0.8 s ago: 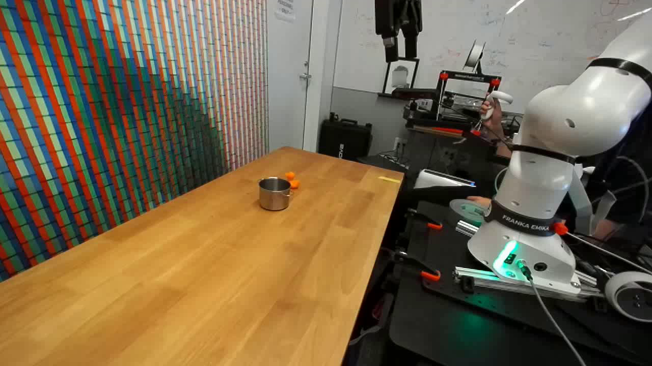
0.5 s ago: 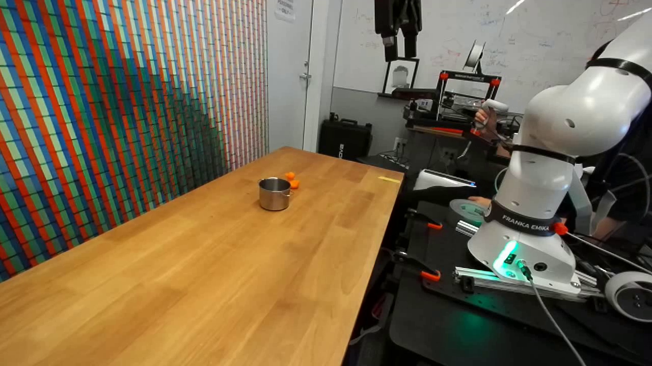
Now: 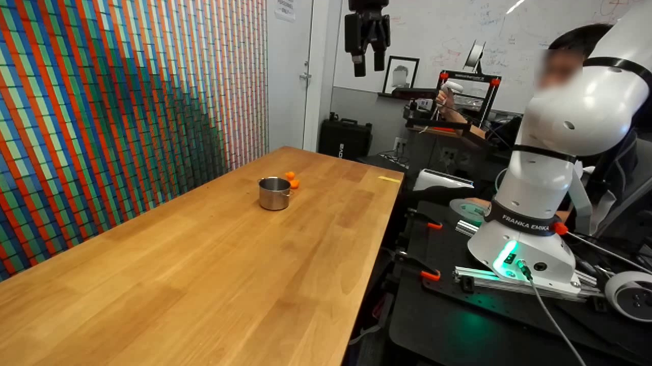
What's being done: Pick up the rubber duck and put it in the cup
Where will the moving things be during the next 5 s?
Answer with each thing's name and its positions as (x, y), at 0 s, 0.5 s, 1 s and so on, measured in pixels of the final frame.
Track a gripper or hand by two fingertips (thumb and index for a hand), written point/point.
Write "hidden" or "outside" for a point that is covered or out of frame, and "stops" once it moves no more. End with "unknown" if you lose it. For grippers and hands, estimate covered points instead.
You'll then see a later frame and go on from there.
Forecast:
orange rubber duck: (291, 181) (291, 181) (291, 181) (291, 181) (291, 181) (291, 181) (291, 181) (291, 181) (288, 177) (284, 166) (280, 156)
human hand on the left: (446, 88)/(437, 99) (421, 101)/(412, 106) (420, 115)/(412, 119) (421, 126)/(413, 130) (419, 135)/(411, 142) (410, 135)/(402, 141) (403, 138)/(395, 144) (402, 138)/(394, 144) (411, 120)/(403, 127) (417, 114)/(409, 120) (412, 126)/(405, 132)
gripper: (379, 70)/(362, 76) (335, 101)/(322, 105) (318, 128)/(309, 132) (315, 137)/(306, 144) (310, 151)/(298, 159) (312, 163)/(296, 172) (306, 171)/(290, 180) (299, 179)/(285, 187) (292, 183)/(284, 188) (288, 168)/(280, 171) (284, 159)/(275, 162)

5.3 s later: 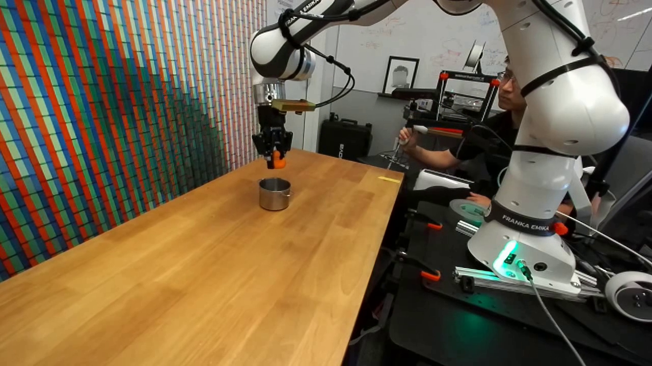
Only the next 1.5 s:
orange rubber duck: (278, 161) hidden (273, 195) (273, 195)
human hand on the left: (406, 128)/(398, 136) (410, 117)/(402, 122) (425, 99)/(418, 106) (444, 90)/(433, 101)
gripper: (282, 166)/(273, 169) (284, 172)/(267, 177) (291, 148)/(272, 154) (309, 123)/(292, 128)

